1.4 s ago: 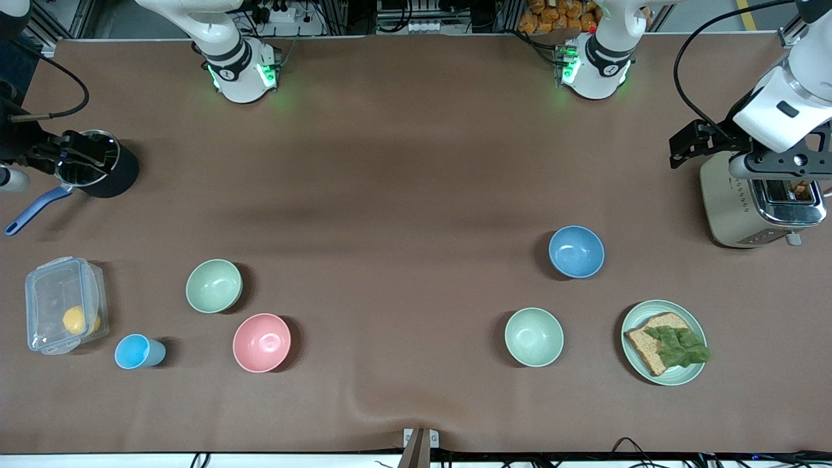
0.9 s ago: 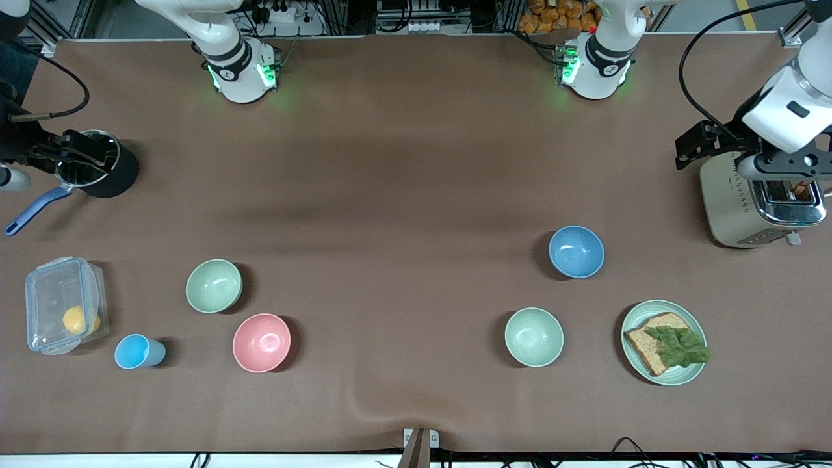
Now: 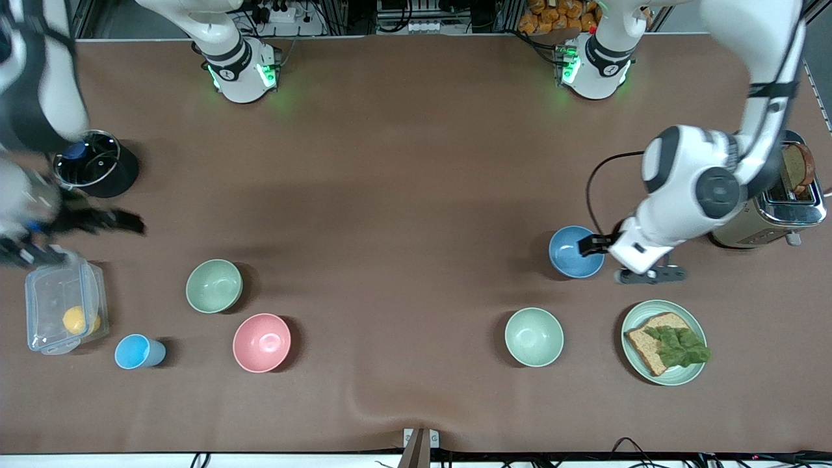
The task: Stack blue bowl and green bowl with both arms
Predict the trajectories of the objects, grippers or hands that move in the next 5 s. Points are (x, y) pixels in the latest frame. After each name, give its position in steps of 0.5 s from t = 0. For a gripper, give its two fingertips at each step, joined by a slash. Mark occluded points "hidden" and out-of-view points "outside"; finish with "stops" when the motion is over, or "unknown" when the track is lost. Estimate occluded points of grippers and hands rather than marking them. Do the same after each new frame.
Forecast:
green bowl: (213, 286) (213, 286) (213, 286) (213, 286) (213, 286) (213, 286) (220, 284) (266, 276) (335, 265) (380, 261) (385, 262)
robot's left gripper: (585, 254)/(623, 252) (570, 251)/(604, 249) (582, 253)/(616, 250) (585, 252)/(607, 250) (590, 252)/(603, 251) (595, 252)/(596, 252) (597, 256)/(599, 256) (609, 259)/(610, 259) stops
robot's right gripper: (98, 229)/(142, 229) (174, 285)/(208, 286) (192, 287)/(225, 287) (186, 284)/(219, 284) (176, 282)/(209, 283) (188, 285)/(211, 286) (201, 286)/(205, 286) (229, 276)/(231, 276) (321, 261)/(323, 262) (367, 250)/(368, 251) (370, 247)/(380, 252)

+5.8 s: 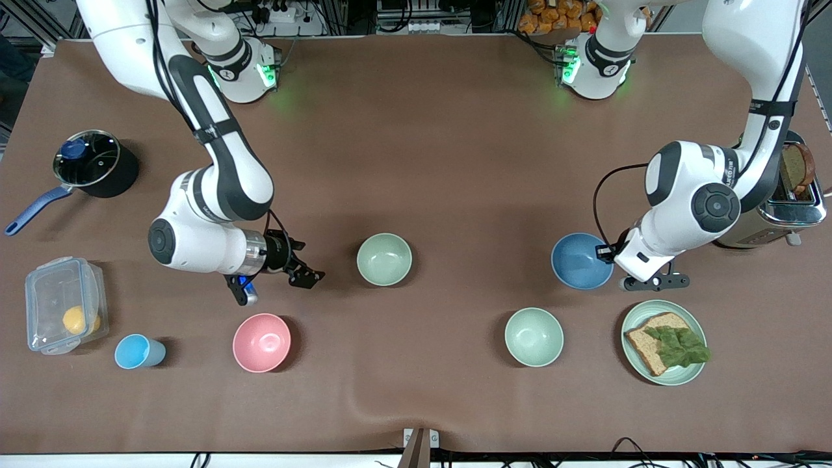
blue bowl: (582, 261) (574, 262) (510, 257) (445, 251) (407, 252) (387, 255) stops
robot's left gripper: (607, 261)/(609, 261) (602, 261)/(604, 261) (548, 253)/(550, 252) (468, 242)/(469, 242) (423, 240)/(425, 240) (406, 245)/(407, 245) (403, 242)/(404, 242) (402, 244)/(404, 244) (393, 249)/(411, 240) (389, 261)/(421, 247) (472, 252)/(509, 231)
robot's right gripper: (305, 247)/(323, 275) (329, 259)/(342, 288) (337, 260)/(348, 290) (342, 260)/(353, 290) (342, 260)/(353, 290) (341, 261)/(352, 291) (340, 261)/(352, 291) (341, 261)/(352, 291) (344, 261)/(355, 290) (333, 263)/(350, 289) (273, 257)/(300, 278)

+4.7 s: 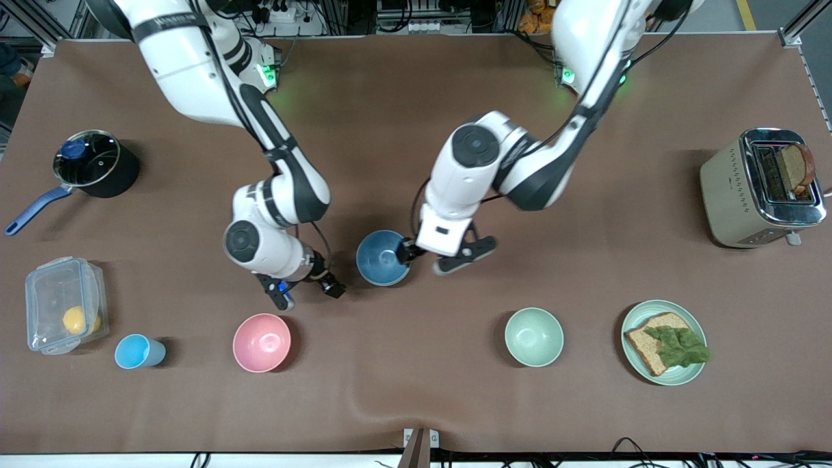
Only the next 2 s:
robot's left gripper: (408, 264)/(443, 248) (503, 246)/(543, 226) (629, 226)/(679, 214) (674, 195)/(728, 189) (687, 178)/(742, 173)
robot's right gripper: (322, 262)/(342, 287) (243, 256)/(271, 274) (158, 253)/(192, 265) (124, 197)/(167, 198) (62, 165)/(113, 165)

